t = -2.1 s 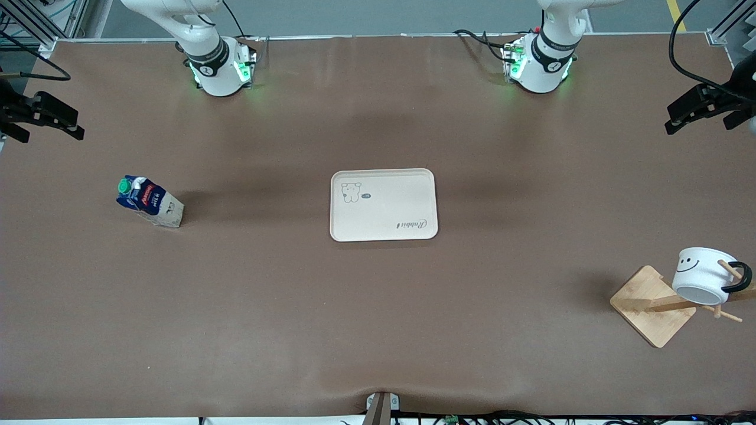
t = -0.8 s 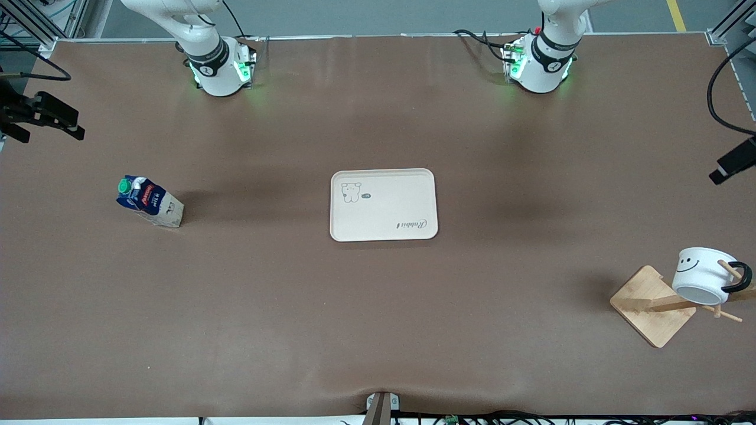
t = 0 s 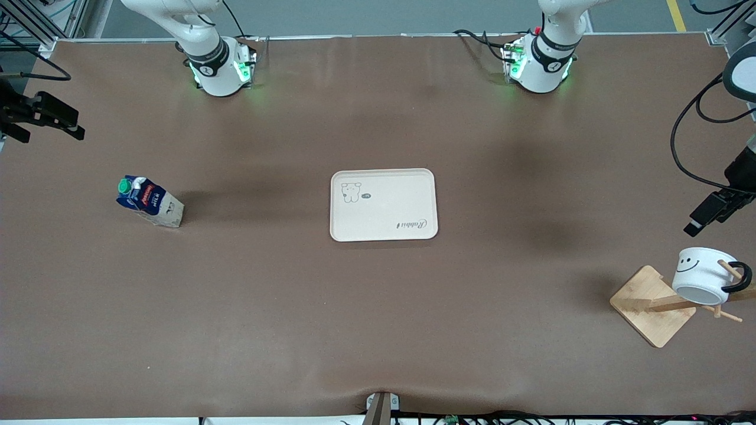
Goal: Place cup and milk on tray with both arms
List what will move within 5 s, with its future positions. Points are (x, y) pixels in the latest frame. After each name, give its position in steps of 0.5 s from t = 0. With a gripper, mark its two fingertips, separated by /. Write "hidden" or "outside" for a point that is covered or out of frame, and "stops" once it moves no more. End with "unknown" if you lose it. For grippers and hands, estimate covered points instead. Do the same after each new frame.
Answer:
white smiley mug: (706, 275) (706, 275) (706, 275) (706, 275) (706, 274) (706, 272) (698, 264) (667, 240) (605, 215) (545, 204) (492, 198)
robot's left gripper: (691, 234)/(717, 221) (703, 252)/(726, 237) (699, 262)/(721, 247) (700, 272)/(722, 257) (695, 278)/(707, 270) (688, 282)/(690, 281) (682, 278)/(683, 277) (650, 244)/(652, 243) (585, 220)/(587, 219) (524, 208)/(526, 207) (475, 201)/(477, 200)
robot's right gripper: (30, 138)/(81, 135) (33, 138)/(83, 135) (32, 138)/(82, 135) (32, 138)/(81, 135) (31, 138)/(81, 135) (31, 138)/(81, 135) (31, 138)/(81, 135) (31, 138)/(81, 135) (31, 138)/(81, 135) (37, 145)/(85, 142) (35, 154)/(82, 153)

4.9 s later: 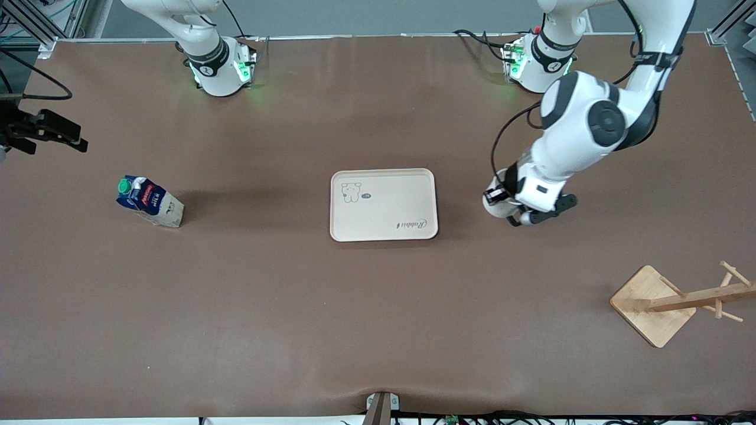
white smiley mug: (504, 198) (451, 196) (434, 200) (417, 203) stops
blue and white milk carton: (151, 202) (151, 202) (151, 202) (151, 202) (151, 202) (150, 202) (167, 199) (209, 193) (263, 190) (318, 191) (345, 194)
robot's left gripper: (487, 202)/(489, 201) (435, 200)/(437, 199) (407, 196)/(409, 195) (406, 197)/(407, 196) (398, 202)/(404, 199) (397, 224)/(420, 211) (407, 240)/(436, 223) (455, 252)/(486, 233) (525, 270)/(558, 249) (569, 272)/(603, 250) (628, 260)/(663, 236)
robot's right gripper: (36, 150)/(84, 148) (61, 172)/(101, 173) (81, 174)/(116, 176) (103, 179)/(135, 182) (124, 183)/(154, 186) (130, 176)/(151, 178) (121, 173)/(143, 173) (151, 166)/(176, 162) (256, 159)/(282, 156) (304, 169)/(328, 166) (334, 168)/(357, 167)

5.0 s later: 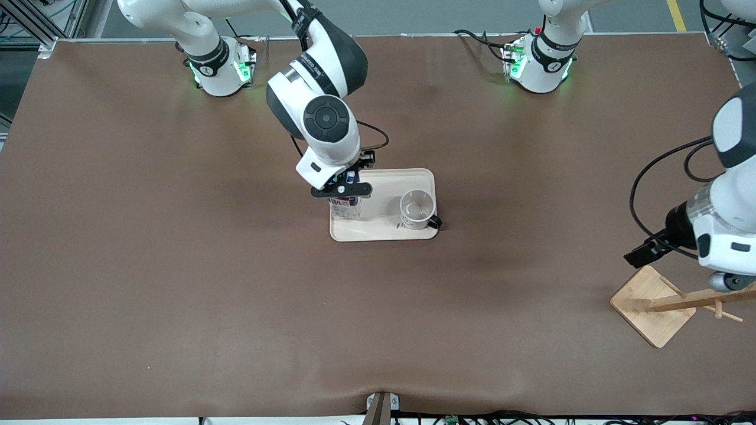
robot's left gripper: (630, 258)/(665, 234) (665, 225)/(711, 209) (656, 208)/(702, 195) (658, 190)/(704, 177) (656, 171)/(703, 158) (669, 170)/(718, 163) (663, 170)/(712, 164) (654, 168)/(703, 164) (649, 156)/(699, 151) (640, 152)/(690, 149) (649, 152)/(699, 148)
robot's right gripper: (335, 168)/(357, 167) (343, 170)/(365, 168) (347, 174)/(371, 172) (347, 175)/(382, 172) (299, 171)/(339, 172) (218, 164)/(264, 168) (120, 163)/(171, 164) (46, 164)/(95, 160) (47, 154)/(96, 153) (42, 155)/(91, 153) (37, 154)/(85, 153)

